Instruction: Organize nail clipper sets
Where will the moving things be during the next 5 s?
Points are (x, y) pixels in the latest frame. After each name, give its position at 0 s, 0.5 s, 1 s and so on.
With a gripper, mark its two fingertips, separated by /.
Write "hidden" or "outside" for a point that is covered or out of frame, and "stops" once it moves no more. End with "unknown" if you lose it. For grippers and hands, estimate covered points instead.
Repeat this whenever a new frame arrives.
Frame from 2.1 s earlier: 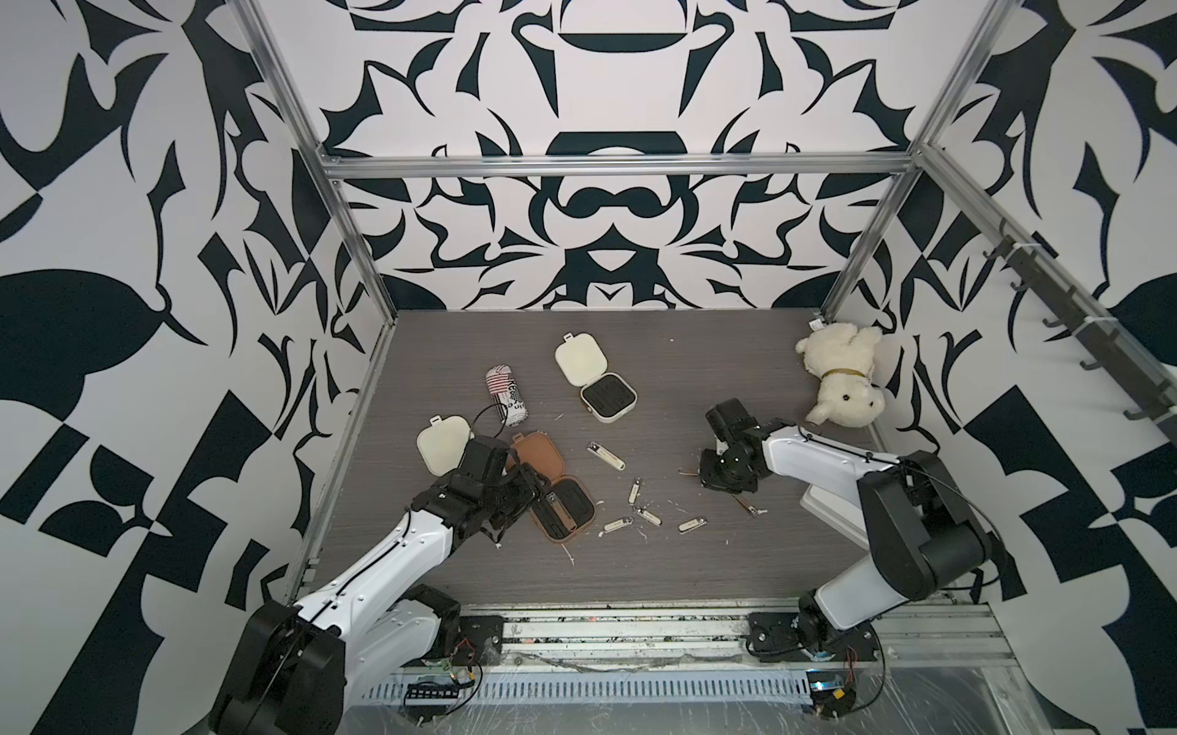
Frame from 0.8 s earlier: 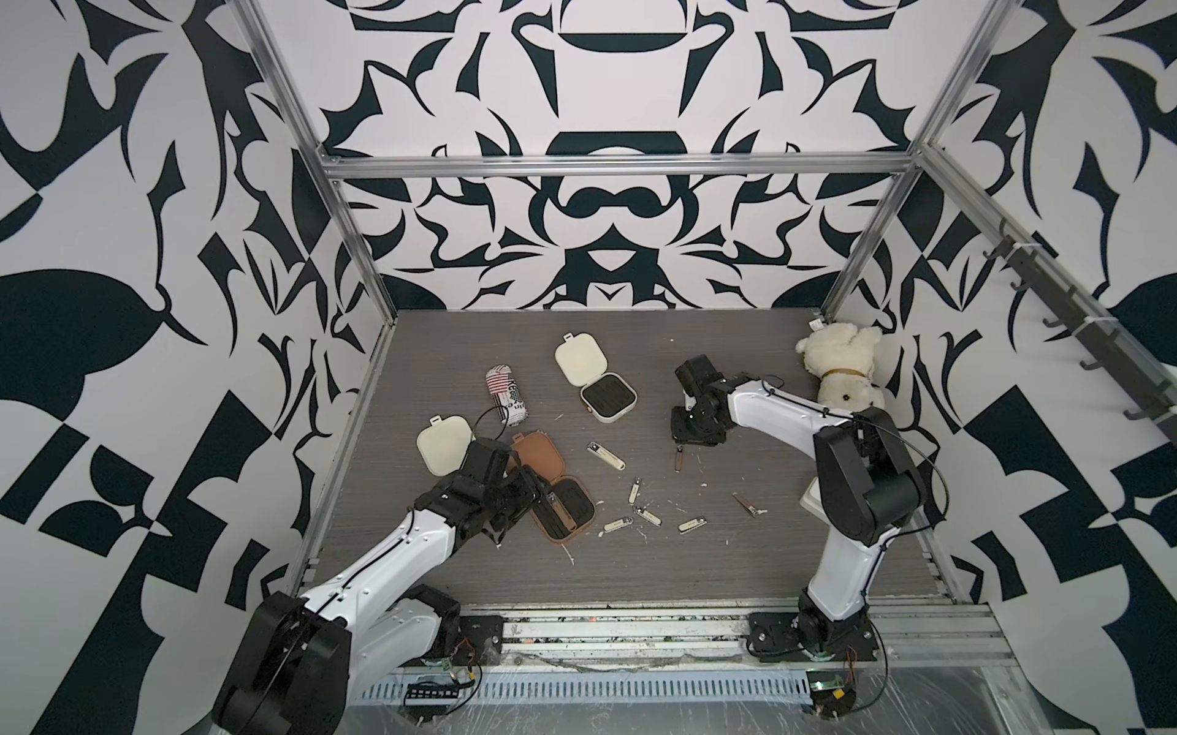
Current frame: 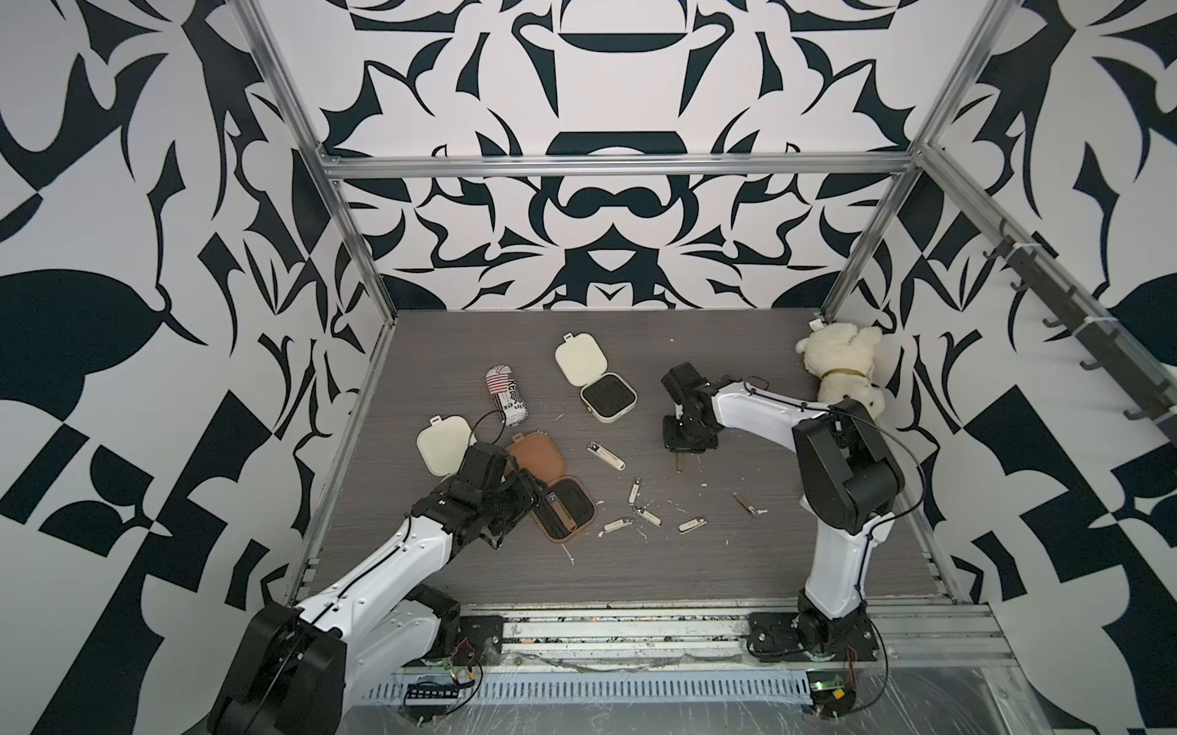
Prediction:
brown nail clipper: (679, 459) (661, 464) (600, 483) (580, 504) (575, 505) (571, 507) stops
robot's right gripper: (672, 445)/(679, 446) (657, 448)/(661, 448) (575, 465)/(579, 463) (563, 485)/(567, 483) (557, 486)/(561, 484) (552, 487)/(557, 484) (549, 487)/(554, 485) stops

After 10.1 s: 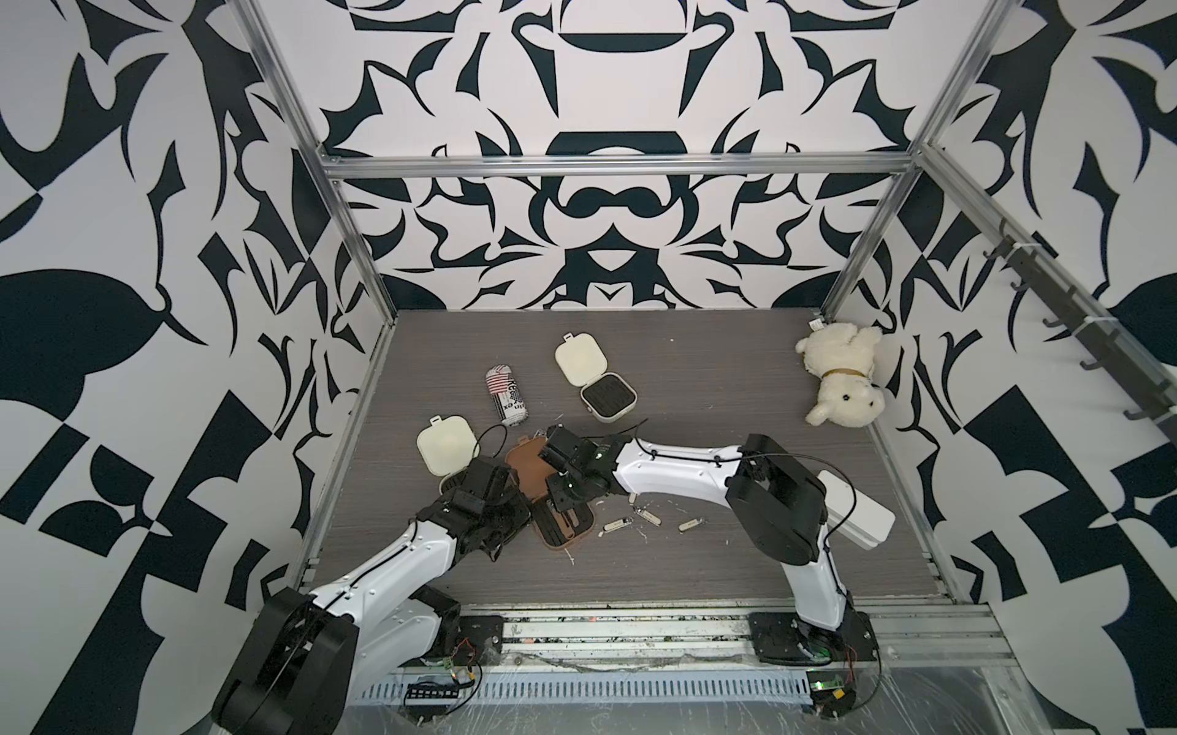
robot's left gripper: (523, 519)/(535, 508) (523, 519)/(535, 508) (523, 519)/(534, 509) (515, 510)/(533, 495) (516, 503)/(536, 487) (518, 501)/(539, 484) (520, 501)/(541, 484) (521, 504)/(541, 487) stops
robot's right gripper: (558, 492)/(560, 491) (558, 494)/(562, 493) (554, 488)/(565, 485) (636, 458)/(662, 456) (723, 489)/(756, 500) (726, 491)/(757, 502) (724, 496)/(753, 507) (702, 499)/(730, 509) (682, 475)/(706, 485) (673, 482)/(697, 491) (656, 467)/(679, 476)

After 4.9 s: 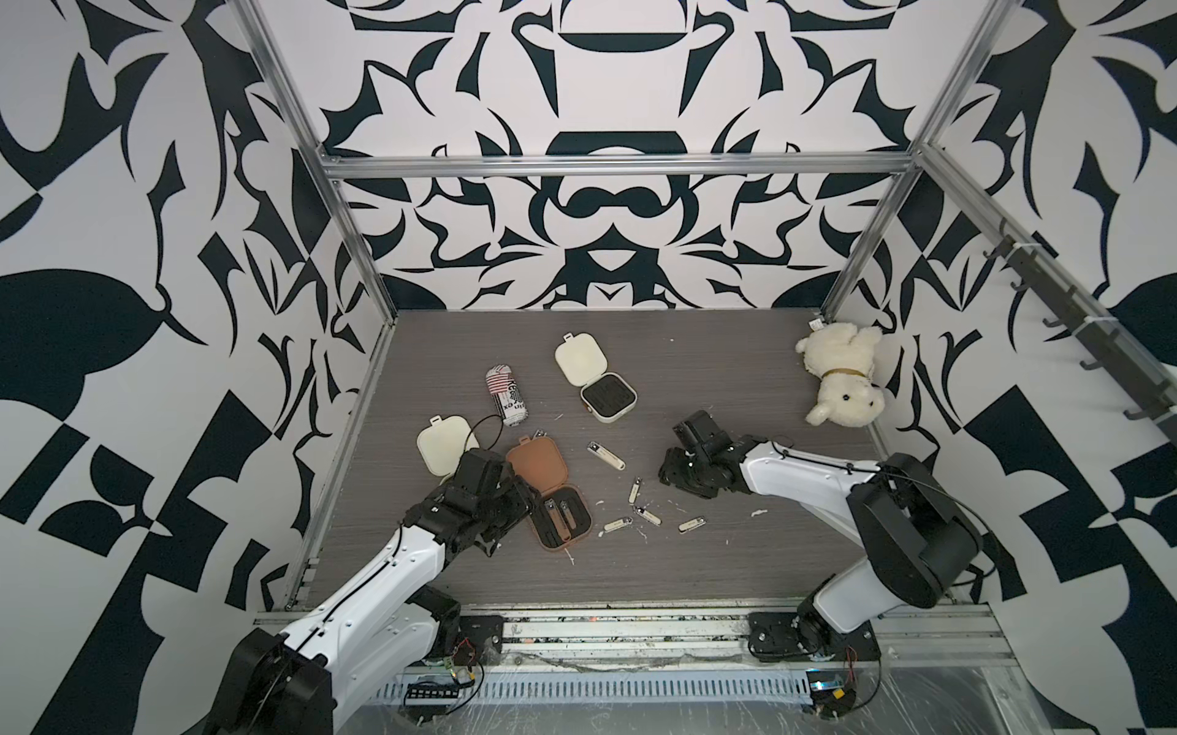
slim brown nail clipper: hidden hidden (688, 461) (688, 461) hidden (691, 463) (687, 465) (652, 479) (610, 497) (576, 511) (576, 514)
robot's right gripper: (659, 471)/(683, 480) (642, 445)/(662, 453) (652, 428)/(667, 431) (674, 441)/(691, 441) (680, 466)/(699, 463) (674, 455)/(688, 452) (676, 453)/(681, 452) (618, 469)/(623, 467) (571, 491)/(576, 488) (563, 494)/(568, 491) (560, 494)/(565, 491)

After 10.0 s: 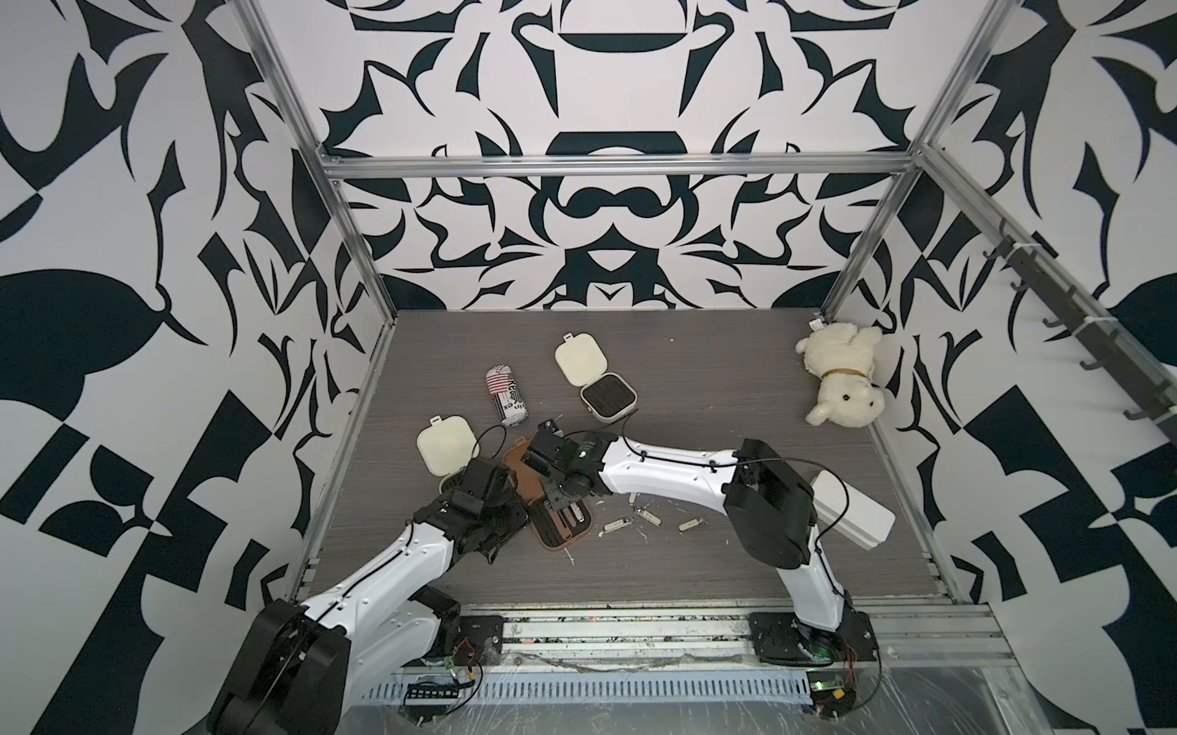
robot's left gripper: (517, 522)/(530, 510) (517, 522)/(530, 510) (517, 522)/(530, 510) (516, 523)/(529, 512) (513, 525)/(528, 512) (513, 521)/(529, 507) (512, 521)/(528, 508) (515, 521)/(530, 509) (515, 522)/(529, 510) (515, 521)/(530, 509) (500, 502)/(530, 475)
robot's right gripper: (557, 485)/(566, 481) (561, 486)/(563, 485) (563, 491)/(564, 490) (559, 488)/(563, 486) (566, 491)/(567, 491) (567, 495)/(568, 494) (566, 498)/(569, 496) (557, 529)/(566, 523) (560, 535)/(569, 529) (560, 534)/(567, 528) (553, 524)/(563, 517)

